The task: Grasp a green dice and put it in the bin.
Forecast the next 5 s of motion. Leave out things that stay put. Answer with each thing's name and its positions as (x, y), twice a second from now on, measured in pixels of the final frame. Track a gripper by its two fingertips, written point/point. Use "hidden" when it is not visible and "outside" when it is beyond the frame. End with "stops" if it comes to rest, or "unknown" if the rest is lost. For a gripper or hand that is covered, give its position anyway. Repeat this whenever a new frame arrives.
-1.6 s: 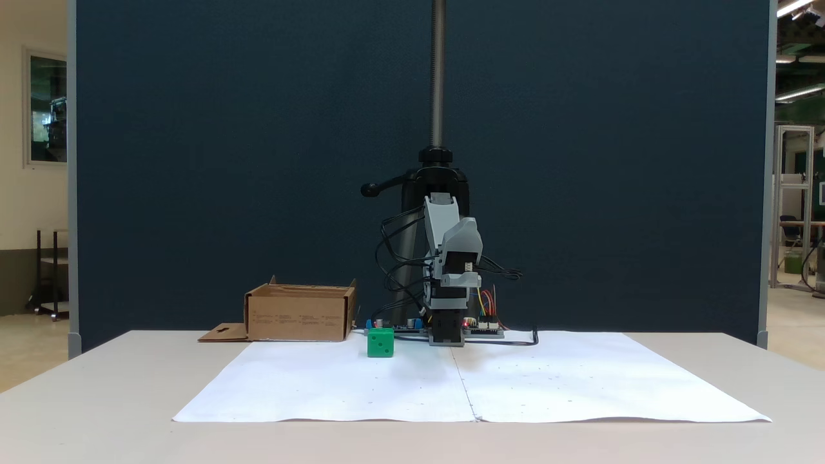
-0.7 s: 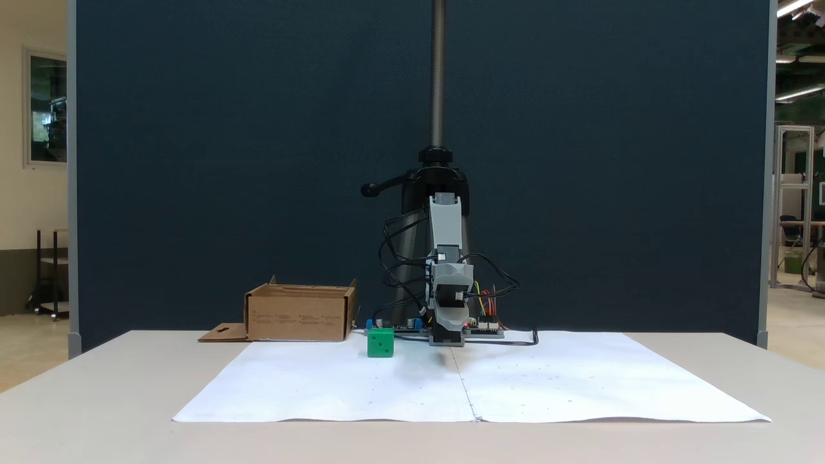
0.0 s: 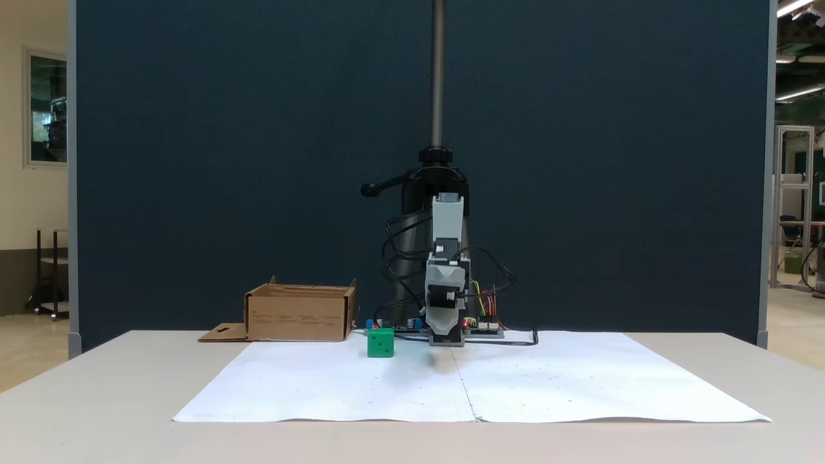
grey robot gripper: (446, 277)/(442, 333) (403, 282)/(419, 321) (359, 277)/(393, 304) (336, 255)/(373, 281) (350, 268)/(380, 284) (368, 278)/(385, 287) (387, 287)/(396, 294) (396, 300)/(403, 304) (399, 315)/(406, 316) (399, 325)/(406, 324) (394, 328)/(402, 328)

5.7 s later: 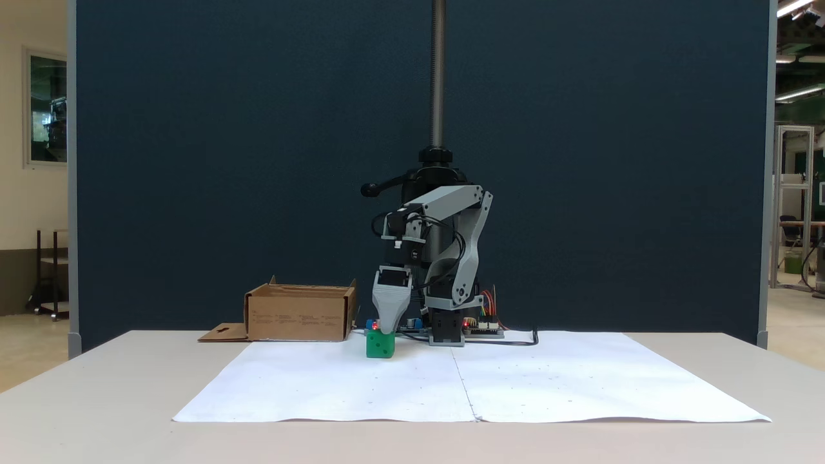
grey robot gripper: (387, 333)/(396, 334) (387, 335)/(396, 336) (386, 336)/(396, 336) (382, 338)/(393, 338) (378, 343)/(389, 343) (379, 350)/(388, 347) (378, 355)/(388, 351) stops

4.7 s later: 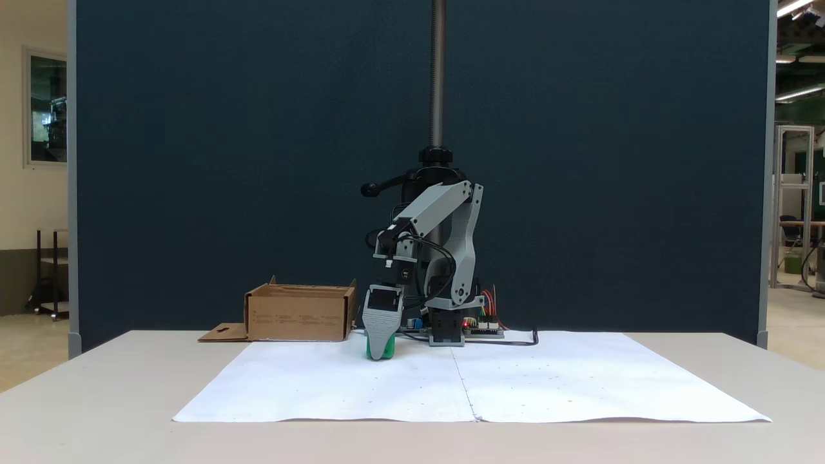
green dice: (380, 345) (378, 345) (366, 332) (340, 275) (301, 231) (295, 250) (304, 281) hidden hidden hidden hidden
grey robot gripper: (375, 358)/(385, 352) (373, 357)/(383, 351) (359, 339)/(371, 340) (326, 270)/(340, 287) (282, 219)/(299, 247) (276, 244)/(302, 262) (278, 262)/(311, 278) (259, 222)/(285, 257) (282, 165)/(296, 218) (372, 157)/(376, 220) (446, 219)/(446, 280)

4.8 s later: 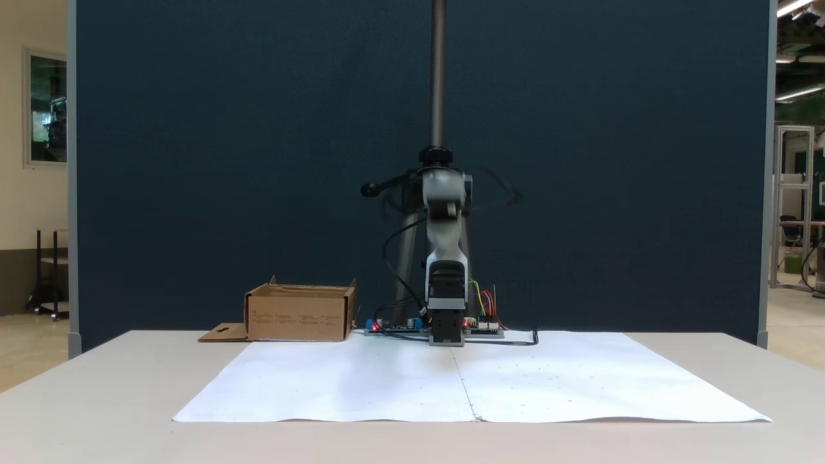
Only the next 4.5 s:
grey robot gripper: (441, 175)/(442, 242) (452, 284)/(451, 336) (452, 277)/(449, 333) (451, 256)/(449, 316) (452, 228)/(449, 291) (455, 213)/(452, 272) (455, 213)/(452, 272) (454, 213)/(452, 272) (450, 213)/(447, 272) (447, 213)/(444, 272)

